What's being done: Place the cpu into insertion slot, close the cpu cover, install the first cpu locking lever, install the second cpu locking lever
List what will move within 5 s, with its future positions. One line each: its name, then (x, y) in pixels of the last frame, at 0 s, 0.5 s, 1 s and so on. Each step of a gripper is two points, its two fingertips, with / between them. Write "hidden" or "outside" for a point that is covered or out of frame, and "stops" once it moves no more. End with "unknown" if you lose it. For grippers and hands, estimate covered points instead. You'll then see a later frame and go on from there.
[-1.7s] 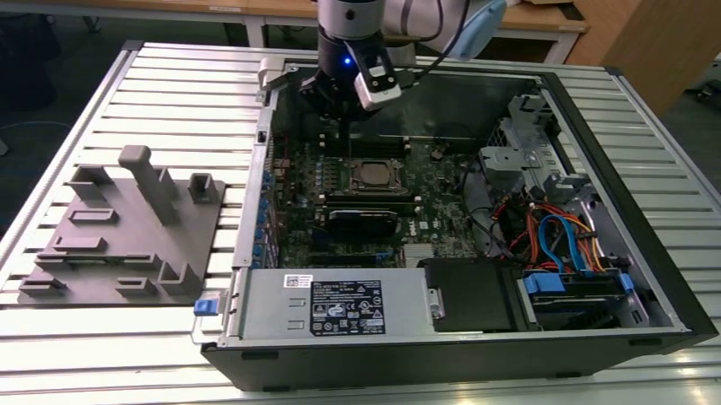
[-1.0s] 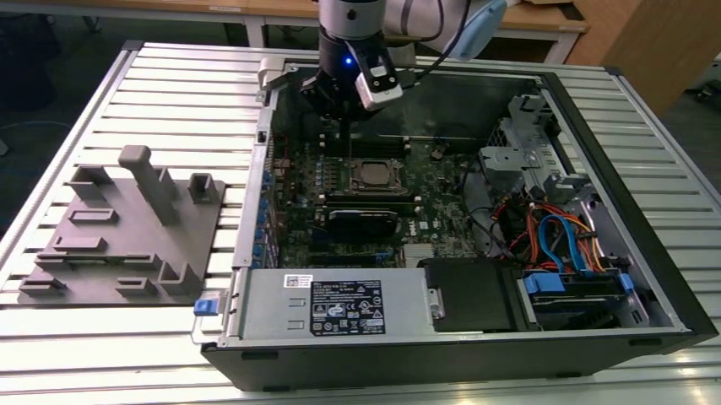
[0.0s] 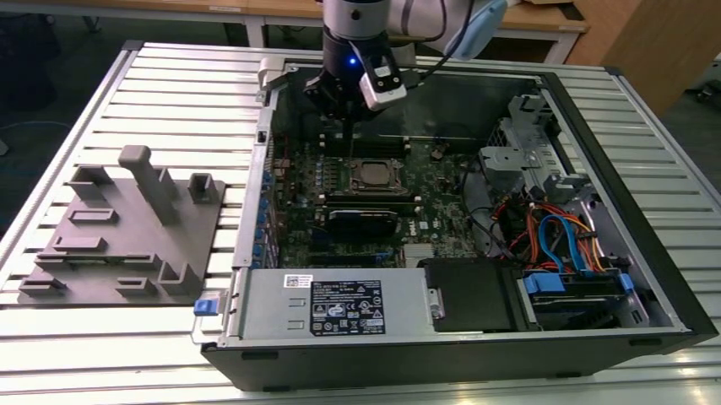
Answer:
metal cpu locking lever: (353, 141) (354, 141) (361, 144) (371, 149) stops
gripper: (347, 145)/(347, 145) (349, 145)/(349, 145) (351, 145)/(351, 145) (354, 145)/(354, 145) (357, 145)/(357, 145) stops

